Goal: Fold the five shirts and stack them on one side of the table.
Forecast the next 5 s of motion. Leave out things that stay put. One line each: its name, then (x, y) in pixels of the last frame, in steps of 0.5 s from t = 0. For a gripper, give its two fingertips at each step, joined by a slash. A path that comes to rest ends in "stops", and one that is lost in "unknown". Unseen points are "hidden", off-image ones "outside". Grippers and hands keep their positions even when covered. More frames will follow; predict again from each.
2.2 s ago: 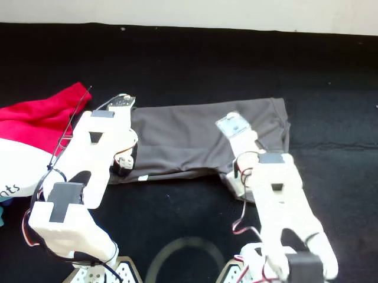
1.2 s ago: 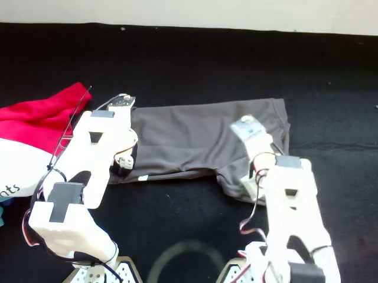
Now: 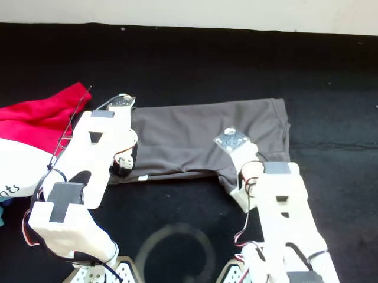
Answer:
grey shorts: (202, 144) (202, 144) (198, 142) (193, 137) stops
right gripper: (251, 205)/(266, 198) (251, 203)/(258, 200) (261, 178)/(268, 176) (259, 149)/(265, 146) (259, 118)/(266, 117) (262, 129)/(269, 128) (275, 137)/(283, 135) (261, 127)/(272, 123) (234, 132)/(247, 128) (217, 134)/(230, 129) (216, 127)/(228, 122)

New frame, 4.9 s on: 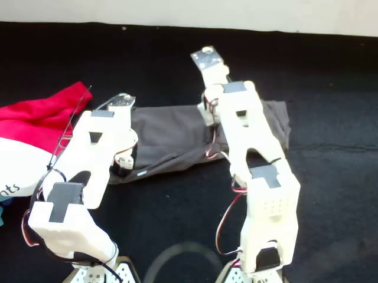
left gripper: (118, 172)/(125, 174) (118, 172)/(125, 174) (118, 172)/(125, 174) (117, 172)/(124, 174) (112, 172)/(119, 174) (94, 173)/(101, 174) (87, 173)/(94, 174) stops
right gripper: (216, 126)/(229, 121) (216, 129)/(225, 125) (215, 126)/(222, 123) (215, 118)/(222, 115) (213, 129)/(221, 126) (202, 138)/(210, 135) (202, 139)/(210, 136) (209, 136)/(223, 131) (206, 149)/(221, 142) (204, 154)/(215, 149) (203, 162)/(210, 158)

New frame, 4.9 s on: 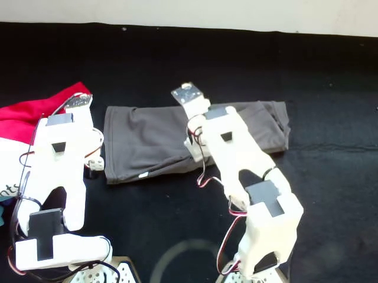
grey shorts: (193, 138) (194, 140) (194, 140) (194, 140) (194, 140) (194, 140) (167, 147) (179, 145) (192, 142) (205, 140) (213, 138)
left gripper: (87, 176)/(94, 177) (87, 174)/(94, 175) (87, 174)/(94, 175) (86, 163)/(94, 165) (99, 153)/(128, 147) (107, 147)/(130, 147) (90, 152)/(96, 152) (127, 143)/(133, 143) (171, 135)/(177, 136) (214, 127)/(221, 129) (232, 123)/(239, 126)
right gripper: (202, 160)/(209, 156) (205, 169)/(212, 165) (184, 171)/(195, 165) (197, 162)/(209, 156) (239, 153)/(252, 149) (241, 154)/(253, 150) (278, 177)/(291, 178) (289, 221)/(301, 225) (290, 224)/(301, 229) (290, 227)/(302, 232) (290, 229)/(302, 234)

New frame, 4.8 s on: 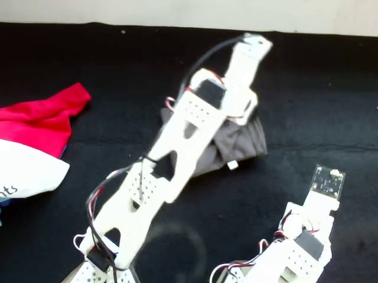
left gripper: (240, 122)/(247, 124) (220, 125)/(227, 128) (211, 122)/(217, 124) (214, 115)/(221, 117) (211, 135)/(218, 138) (237, 154)/(244, 157) (230, 146)/(242, 147) (225, 120)/(236, 123) (224, 107)/(235, 111) (231, 110)/(242, 114) (220, 102)/(231, 106)

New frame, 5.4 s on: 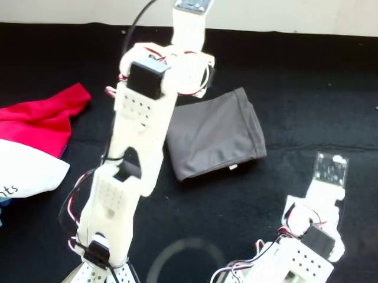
grey shorts: (213, 135) (213, 135) (213, 135) (213, 135) (213, 135) (213, 134) (260, 118) (300, 107) (309, 109) stops
left gripper: (188, 87)/(200, 90) (142, 127)/(154, 129) (110, 165)/(122, 167) (96, 187)/(108, 188) (96, 189)/(108, 190) (96, 189)/(108, 190) (96, 189)/(108, 190) (96, 189)/(108, 190) (96, 189)/(108, 190) (96, 188)/(108, 189) (65, 179)/(82, 174)
right gripper: (292, 223)/(304, 226) (293, 194)/(305, 196) (269, 156)/(286, 156) (246, 131)/(269, 128) (241, 131)/(262, 128) (240, 131)/(250, 129) (288, 123)/(295, 123) (327, 117)/(335, 119) (337, 117)/(347, 120) (348, 107)/(362, 111) (349, 100)/(364, 104)

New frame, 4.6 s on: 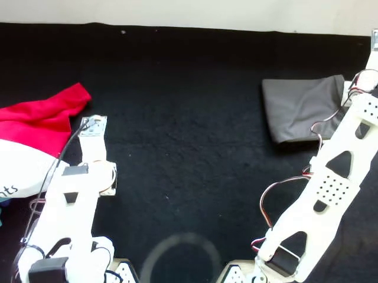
white printed shirt: (28, 169) (28, 169) (28, 169) (29, 169) (30, 170) (29, 170) (28, 170) (29, 169) (37, 167) (47, 168) (49, 171)
left gripper: (96, 188)/(109, 189) (57, 177)/(76, 171) (40, 172)/(63, 162) (38, 174)/(57, 161) (42, 169)/(61, 157) (45, 180)/(73, 167) (47, 183)/(65, 175) (50, 182)/(58, 180) (76, 177)/(84, 176) (110, 181)/(124, 183) (116, 192)/(142, 195)
right gripper: (351, 105)/(365, 109) (349, 99)/(364, 102) (319, 125)/(334, 126) (293, 164)/(308, 162) (289, 178)/(303, 175) (288, 178)/(303, 176) (287, 180)/(302, 177) (285, 183)/(300, 180) stops

